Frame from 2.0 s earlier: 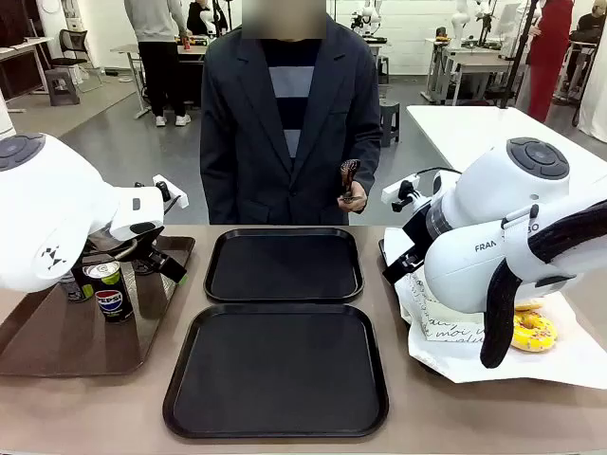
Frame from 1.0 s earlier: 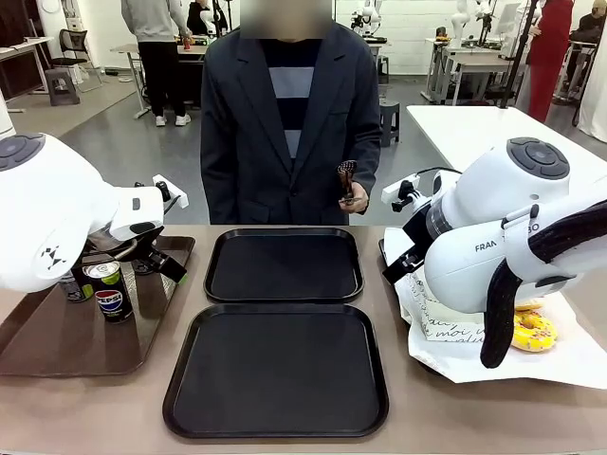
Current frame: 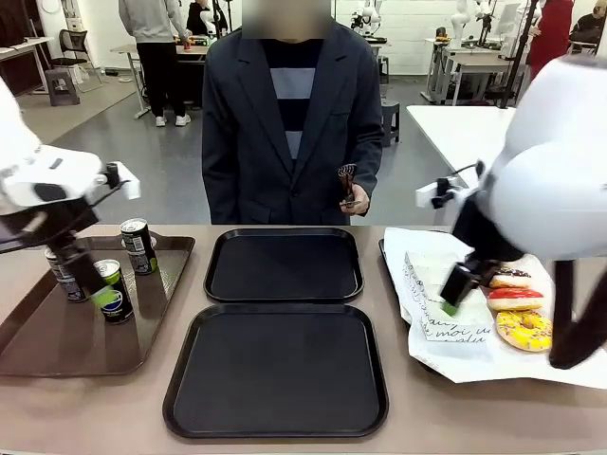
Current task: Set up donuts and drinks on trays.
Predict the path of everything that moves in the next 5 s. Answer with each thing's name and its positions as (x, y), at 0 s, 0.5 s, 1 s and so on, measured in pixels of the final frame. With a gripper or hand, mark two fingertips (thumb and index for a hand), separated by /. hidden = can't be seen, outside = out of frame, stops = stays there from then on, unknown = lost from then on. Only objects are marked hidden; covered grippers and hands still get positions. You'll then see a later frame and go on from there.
chocolate glazed donut: hidden (488, 262) (488, 262) (488, 262) (488, 262) (488, 262) (488, 262) (487, 257) (477, 225) (464, 195) (431, 186)
white paper holder with script: (434, 264) (434, 264) (434, 264) (434, 264) (434, 264) (434, 264) (434, 264) (434, 264) (434, 264) (434, 264) (409, 256)
metal tongs: (347, 186) (346, 187) (347, 189) (349, 192) (372, 194) (468, 201) (514, 220) (518, 226) (490, 211) (461, 198) (432, 191)
hand on the left: outside outside outside outside outside outside outside outside (298, 187)/(303, 197) (361, 221)/(370, 228) (380, 239)/(389, 245)
hand on the right: (341, 203)/(353, 201) (341, 204)/(353, 202) (345, 199)/(351, 206) (349, 194)/(350, 210) (377, 189)/(379, 210) (466, 194)/(484, 205) (515, 206)/(539, 215) (518, 211)/(543, 219) (484, 199)/(503, 209) (447, 192)/(462, 204) (421, 189)/(433, 202)
robot's left gripper: (103, 304)/(82, 275) (69, 320)/(51, 288) (37, 267)/(26, 278) outside outside outside outside outside outside (35, 219)/outside (104, 249)/(48, 254)
robot's right gripper: (486, 287)/(451, 313) (530, 307)/(495, 337) (568, 303)/(545, 294) outside outside outside stops

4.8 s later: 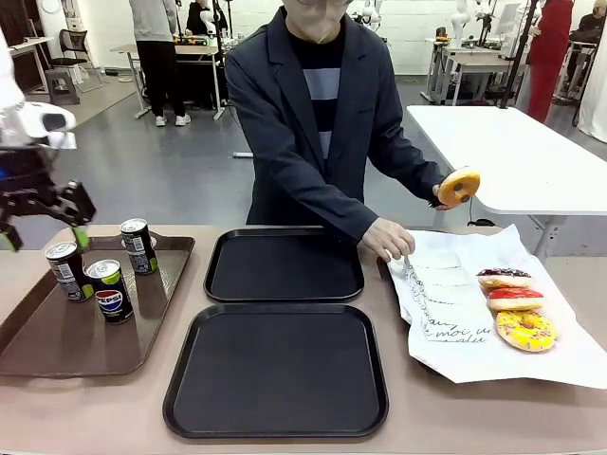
black Pepsi can: (110, 291) (110, 291) (110, 291) (110, 291) (110, 291) (110, 291) (110, 291) (108, 293) (107, 294) (99, 277) (86, 248)
chocolate glazed donut: (458, 187) (390, 184) (321, 181) (276, 188) (279, 208) (316, 248) (328, 266) stops
white paper holder with script: (434, 264) (372, 245) (309, 226) (272, 215) (280, 223) (314, 263) (326, 275) stops
metal tongs: (451, 192) (404, 190) (356, 187) (326, 189) (341, 189) (371, 178) (373, 176) (359, 173) (345, 170) (355, 173) (381, 181)
hand on the left: (403, 246)/(414, 251) (346, 227)/(353, 236) (289, 208)/(292, 221) (256, 196)/(256, 211) (261, 204)/(263, 218) (293, 247)/(297, 260) (297, 249)/(294, 262) outside outside outside outside
hand on the right: (435, 191)/(449, 204) (399, 187)/(408, 200) (363, 183)/(368, 197) (338, 183)/(341, 196) (341, 186)/(346, 196) (358, 180)/(367, 189) (358, 178)/(367, 187) (345, 178)/(353, 189) (332, 177)/(339, 191) (347, 179)/(353, 194) (379, 181)/(384, 197)
robot's left gripper: (81, 244)/(21, 249) (118, 249)/(66, 254) (116, 249)/(63, 255) (121, 259)/(69, 262) (128, 266)/(80, 265) (130, 276)/(83, 276) (132, 281)/(83, 283) (129, 286)/(90, 288) (118, 293)/(101, 294) (118, 275)/(86, 276) (104, 239)/(68, 244)

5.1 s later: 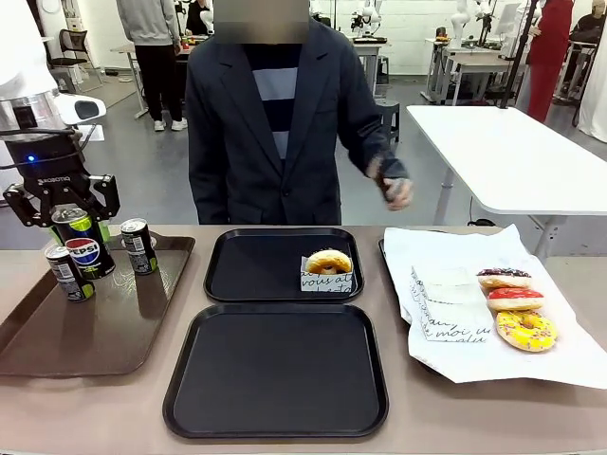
black Pepsi can: (83, 243) (94, 245) (138, 243) (211, 249) (119, 286) (78, 290) (75, 292) (122, 278) (149, 278) (78, 297) (65, 303)
chocolate donut with sprinkles: (504, 280) (502, 280) (499, 278) (490, 229) (471, 187) (419, 166) (315, 165) (283, 188) (310, 246) (334, 345) (334, 375)
white paper holder with script: (442, 282) (442, 282) (442, 282) (442, 282) (435, 279) (336, 213) (282, 203) (280, 206) (310, 264) (332, 359) (333, 385)
metal tongs: (386, 183) (468, 223) (515, 246) (490, 215) (466, 186) (427, 175) (350, 170) (331, 176) (358, 168) (381, 164) (378, 168)
hand on the left: outside outside (267, 202)/(262, 212) (368, 220)/(376, 224) (401, 253)/(411, 254) (320, 194)/(317, 207) (266, 185)/(266, 199) (261, 189)/(263, 202) (286, 243)/(286, 261) (306, 329)/(304, 355) (285, 288)/(285, 306)
hand on the right: (385, 182)/(391, 197) (460, 215)/(478, 229) (504, 233)/(529, 242) (479, 208)/(502, 211) (454, 180)/(472, 189) (430, 171)/(435, 186) (365, 167)/(367, 180) (343, 170)/(344, 181) (359, 173)/(363, 183) (373, 169)/(379, 178) (370, 174)/(377, 183)
robot's left gripper: (104, 240)/(68, 245) (106, 244)/(70, 248) (151, 242)/(119, 243) (232, 245)/(206, 244) (147, 292)/(123, 279) (83, 298)/(62, 280) (86, 300)/(65, 283) (130, 287)/(109, 271) (190, 274)/(169, 262) (101, 301)/(78, 289) (73, 309)/(50, 299)

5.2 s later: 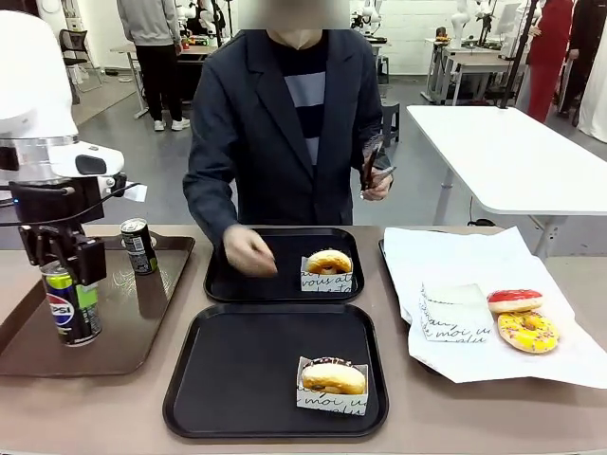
black Pepsi can: (71, 302) (135, 275) (215, 246) (232, 248) (226, 259) stops
red glazed donut: (515, 300) (515, 300) (515, 300) (515, 300) (515, 300) (515, 300) (515, 300) (514, 299) (510, 295) (493, 266) (453, 201)
metal tongs: (376, 171) (350, 164) (333, 158) (326, 155) (338, 157) (385, 175) (470, 207) (529, 236) (533, 250) (512, 243) (451, 206)
hand on the left: (273, 257)/(275, 271) outside outside outside outside outside outside outside outside outside (252, 224)/(241, 229)
hand on the right: (367, 177)/(375, 186) (346, 179)/(350, 188) (329, 176)/(334, 183) (323, 173)/(328, 180) (333, 175)/(339, 182) (385, 181)/(395, 192) (469, 198)/(492, 210) (528, 220)/(559, 228) (538, 228)/(566, 237) (515, 226)/(537, 234) (440, 207)/(454, 213)
robot's left gripper: (87, 305)/(64, 295) (154, 275)/(128, 266) (229, 251)/(203, 244) (247, 252)/(222, 246) (243, 262)/(216, 255) (249, 258)/(213, 249) (243, 241)/(203, 232) (226, 254)/(183, 244) (222, 260)/(178, 251) (223, 259)/(180, 250) (177, 249)/(136, 241)

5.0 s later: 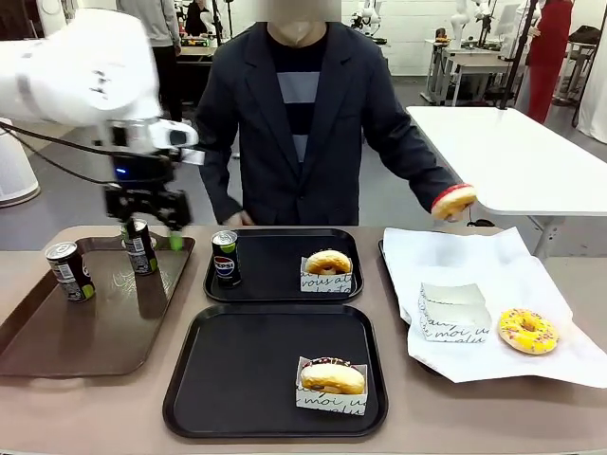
black Pepsi can: (69, 271) (69, 271) (69, 271) (69, 271) (69, 271) (69, 271) (69, 271) (69, 271) (69, 271) (64, 261) (47, 238)
red glazed donut: (453, 201) (446, 179) (442, 161) (414, 154) (341, 146) (288, 185) (286, 204) (318, 228) (321, 237) stops
white paper holder with script: (451, 300) (450, 299) (447, 296) (401, 238) (277, 205) (276, 208) (289, 217) (321, 239) (322, 246) stops
metal tongs: (451, 206) (433, 193) (427, 184) (408, 178) (360, 165) (337, 181) (344, 165) (385, 155) (372, 155) (350, 155) (348, 158)
hand on the left: (252, 224)/(241, 229) (331, 222)/(336, 230) (414, 278)/(424, 284) (383, 219)/(381, 241) (260, 188)/(260, 202) (259, 191)/(261, 203) (269, 201)/(272, 212) (293, 222)/(297, 232) (268, 203)/(267, 212) outside outside
hand on the right: (440, 207)/(454, 213) (422, 193)/(432, 201) (414, 184)/(425, 190) (401, 180)/(410, 188) (375, 171)/(376, 181) (344, 175)/(346, 185) (349, 166)/(352, 179) (374, 161)/(386, 173) (363, 164)/(374, 175) (344, 169)/(352, 176) (343, 171)/(351, 179)
robot's left gripper: (177, 249)/(136, 241) (94, 217)/(52, 214) (80, 212)/(35, 211) (80, 213)/(36, 212) (85, 224)/(43, 219) (76, 246)/(32, 242) (80, 256)/(35, 254) (86, 268)/(42, 266) (75, 270)/(63, 270) (74, 268)/(64, 268) (55, 226)/(27, 223)

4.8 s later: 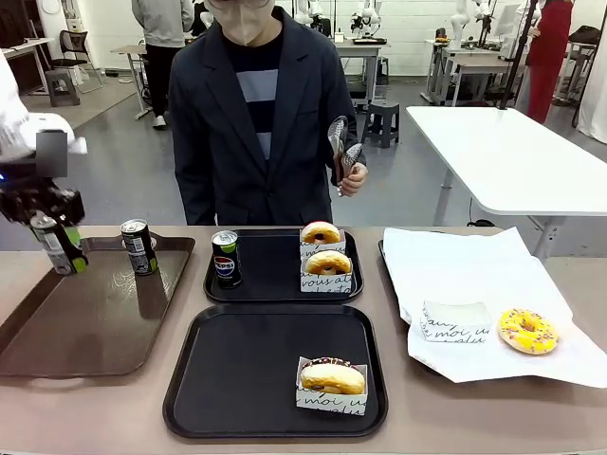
black Pepsi can: (59, 245) (30, 227) (84, 247) (137, 266) (181, 284) (186, 296) (191, 307) (203, 315) (220, 320) (236, 325) (236, 325)
yellow donut with sprinkles: (528, 332) (528, 332) (528, 332) (528, 332) (526, 329) (517, 314) (507, 300) (459, 272) (383, 234) (308, 197) (325, 294)
white paper holder with script: (456, 322) (456, 322) (456, 322) (455, 321) (440, 311) (369, 266) (299, 220) (280, 204) (296, 207) (312, 209) (327, 303)
metal tongs: (344, 155) (354, 161) (380, 167) (406, 172) (431, 183) (455, 217) (478, 251) (458, 240) (410, 200) (361, 159) (398, 156)
hand on the left: outside outside outside outside (415, 302)/(425, 311) (348, 253)/(351, 264) (281, 204)/(276, 217) (262, 187)/(257, 200) (274, 192)/(275, 204) (286, 196)/(292, 208) (306, 278)/(306, 301)
hand on the right: (340, 170)/(347, 176) (349, 173)/(357, 182) (373, 171)/(380, 183) (397, 169)/(403, 184) (420, 173)/(426, 190) (438, 201)/(450, 215) (457, 229)/(475, 241) (445, 221)/(461, 233) (414, 190)/(422, 203) (383, 159)/(382, 173) (403, 163)/(409, 174)
robot's left gripper: (74, 244)/(47, 242) (41, 222)/(11, 219) (52, 227)/(24, 225) (153, 254)/(130, 243) (197, 295)/(179, 279) (208, 314)/(192, 296) (202, 313)/(187, 295) (203, 316)/(186, 297) (235, 321)/(214, 305) (249, 328)/(223, 310) (246, 320)/(213, 297)

